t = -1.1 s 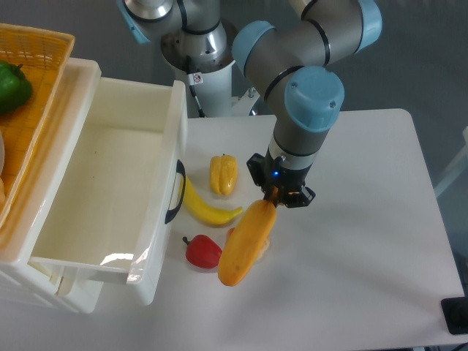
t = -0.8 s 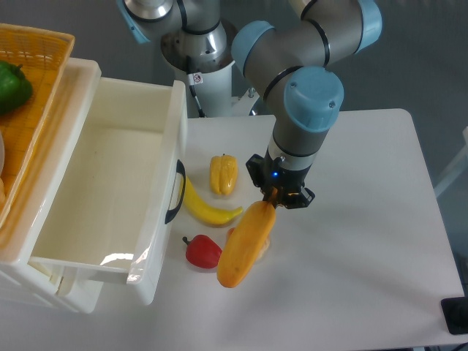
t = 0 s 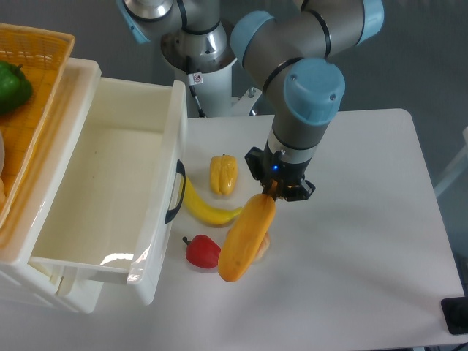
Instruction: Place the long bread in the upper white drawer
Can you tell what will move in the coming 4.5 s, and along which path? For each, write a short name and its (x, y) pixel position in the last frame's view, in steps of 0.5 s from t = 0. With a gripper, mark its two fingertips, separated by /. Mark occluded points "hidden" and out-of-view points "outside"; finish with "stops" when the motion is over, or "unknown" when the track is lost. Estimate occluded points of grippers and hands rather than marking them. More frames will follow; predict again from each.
long orange bread: (249, 232) (247, 212) (217, 193) (186, 165) (145, 156) (119, 162) (113, 167) (130, 187) stops
gripper: (274, 199)/(274, 199) (269, 174)/(269, 174) (233, 155)/(233, 155) (205, 127)/(205, 127) (161, 118)/(161, 118) (143, 125)/(136, 122) (148, 135)/(123, 123) (152, 138)/(113, 118) (156, 142)/(116, 123) (193, 162)/(145, 144)

